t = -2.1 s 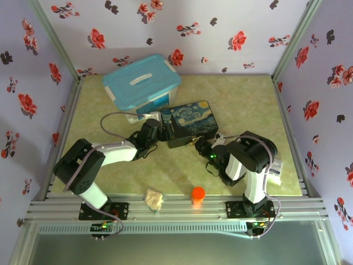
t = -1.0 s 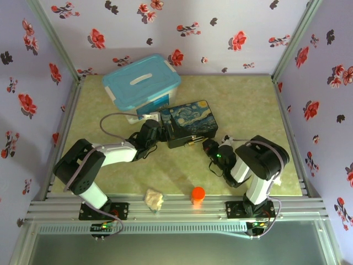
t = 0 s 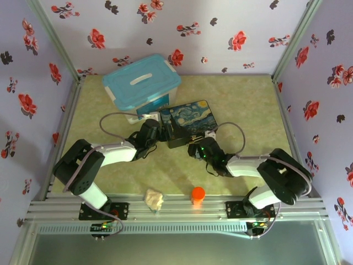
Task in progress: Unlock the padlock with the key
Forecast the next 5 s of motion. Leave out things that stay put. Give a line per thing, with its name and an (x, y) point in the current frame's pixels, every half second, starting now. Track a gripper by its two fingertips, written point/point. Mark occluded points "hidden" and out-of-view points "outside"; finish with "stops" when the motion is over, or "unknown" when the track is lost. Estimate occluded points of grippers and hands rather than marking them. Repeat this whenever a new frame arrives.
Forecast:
small brass padlock with key: (194, 142) (194, 141) (194, 140) (194, 139) (195, 138) (194, 138) (193, 137) (193, 134) stops
robot's right gripper: (192, 146)/(202, 147) (190, 144)/(200, 145) (201, 141)/(203, 142) (208, 141)/(212, 143) (204, 132)/(211, 135) (201, 131)/(205, 134) (200, 132)/(203, 135) (197, 136)/(203, 137) (198, 133)/(204, 135) (200, 138)/(210, 137) (192, 143)/(203, 139)

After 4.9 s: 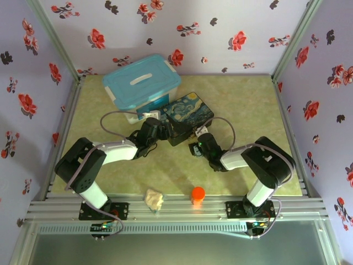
robot's left gripper: (160, 128)/(169, 127) (162, 127)/(170, 126) (162, 127)/(170, 126) (162, 127)/(170, 126) (161, 126)/(169, 126) (161, 126)/(169, 126) (158, 128)/(169, 128) (172, 109)/(185, 111) (177, 110)/(188, 113) (184, 112)/(193, 116) (185, 113)/(195, 117)
robot's right gripper: (193, 143)/(204, 140) (196, 136)/(203, 135) (205, 133)/(212, 134) (197, 129)/(205, 130) (194, 130)/(200, 130) (191, 131)/(198, 132) (191, 139)/(200, 137) (190, 142)/(198, 138) (188, 140)/(195, 135) (196, 131)/(200, 130) (199, 134)/(203, 134)

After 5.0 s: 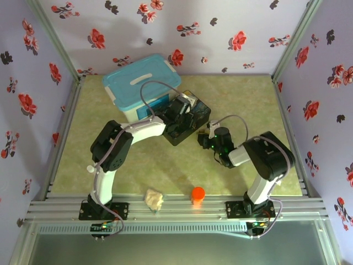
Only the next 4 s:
small brass padlock with key: (200, 131) (202, 135) (213, 145) (220, 150) stops
robot's left gripper: (185, 113)/(195, 117) (184, 116)/(194, 119) (179, 122)/(189, 125) (172, 124)/(183, 128) (158, 132)/(170, 134) (155, 137)/(166, 138) (120, 124)/(141, 123) (92, 134)/(112, 131) (93, 129)/(112, 125)
robot's right gripper: (199, 135)/(203, 134) (201, 141)/(206, 141) (214, 152)/(219, 150) (223, 156)/(230, 150) (217, 149)/(227, 147) (219, 155)/(228, 153) (219, 127)/(239, 127) (239, 130)/(258, 132) (239, 123)/(258, 127)

